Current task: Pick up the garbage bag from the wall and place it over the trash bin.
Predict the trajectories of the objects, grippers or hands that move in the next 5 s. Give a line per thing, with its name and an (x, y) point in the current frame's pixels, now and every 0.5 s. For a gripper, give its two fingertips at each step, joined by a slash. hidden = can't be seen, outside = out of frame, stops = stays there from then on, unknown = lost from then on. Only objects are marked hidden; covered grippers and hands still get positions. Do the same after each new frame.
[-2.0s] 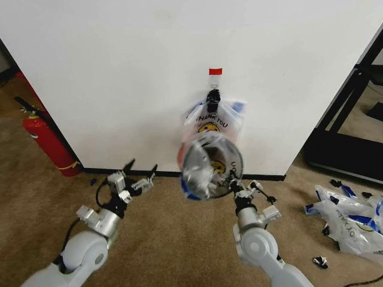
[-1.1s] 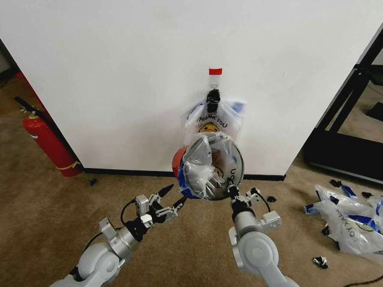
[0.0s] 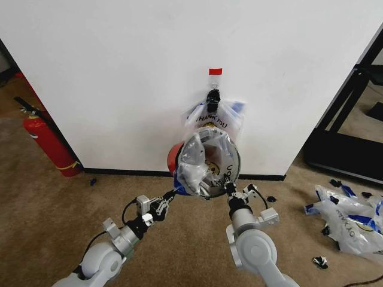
red trash bin: (204, 163) (199, 166) (203, 164) (194, 175) (182, 181) (171, 183) (161, 185) (154, 193) (151, 198) (149, 201) (152, 200)
translucent printed garbage bag: (207, 163) (202, 167) (203, 165) (193, 174) (181, 181) (169, 188) (158, 196) (151, 207) (149, 213) (148, 216) (150, 213)
robot's left gripper: (175, 190)/(175, 190) (161, 185)/(161, 185) (154, 186)/(160, 189) (137, 174)/(160, 181) (166, 188)/(180, 196) (163, 192)/(165, 193) (164, 204)/(164, 204) (159, 195)/(159, 195) (157, 182)/(157, 182) (166, 183)/(166, 183) (157, 180)/(157, 180)
robot's right gripper: (225, 175)/(225, 175) (220, 180)/(220, 180) (225, 176)/(225, 176) (220, 176)/(220, 176) (205, 176)/(205, 176) (194, 178)/(194, 178) (184, 182)/(184, 182) (177, 191)/(177, 191) (176, 195)/(176, 195) (173, 198)/(172, 198) (173, 199)/(173, 199)

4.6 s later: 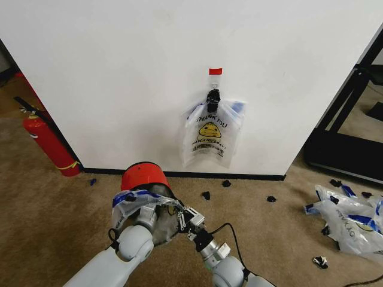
red trash bin: (149, 202) (153, 199) (157, 197) (172, 193) (187, 190) (191, 192) (194, 190) (193, 182) (191, 181) (191, 181) (194, 191)
translucent printed garbage bag: (147, 216) (151, 212) (155, 207) (171, 199) (186, 191) (191, 193) (193, 191) (194, 183) (193, 182) (193, 182) (194, 190)
robot's left gripper: (165, 182)/(165, 182) (156, 181)/(156, 181) (165, 194)/(166, 195) (161, 190)/(176, 197) (159, 189)/(185, 202) (137, 178)/(162, 187) (132, 186)/(156, 193) (151, 198)/(173, 210) (146, 199)/(166, 210) (149, 197)/(170, 210) (136, 206)/(157, 220)
robot's right gripper: (172, 198)/(172, 198) (174, 198)/(174, 198) (183, 191)/(183, 191) (200, 184)/(200, 184) (214, 185)/(214, 185) (216, 193)/(216, 193) (214, 196)/(214, 196) (220, 188)/(220, 188) (212, 189)/(212, 189) (213, 191)/(213, 191) (212, 203)/(212, 203)

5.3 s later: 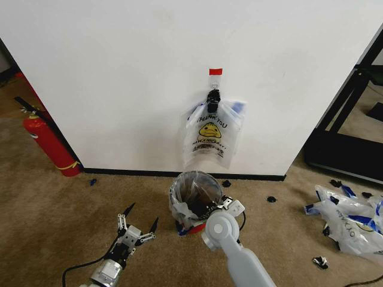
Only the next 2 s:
robot's left gripper: (134, 205)/(156, 218) (136, 208)/(157, 220) (134, 204)/(156, 216) (123, 176)/(150, 178) (120, 169)/(149, 170)
robot's right gripper: (216, 206)/(216, 206) (219, 205)/(219, 205) (235, 213)/(226, 207) (262, 169)/(237, 172) (271, 177)/(242, 181)

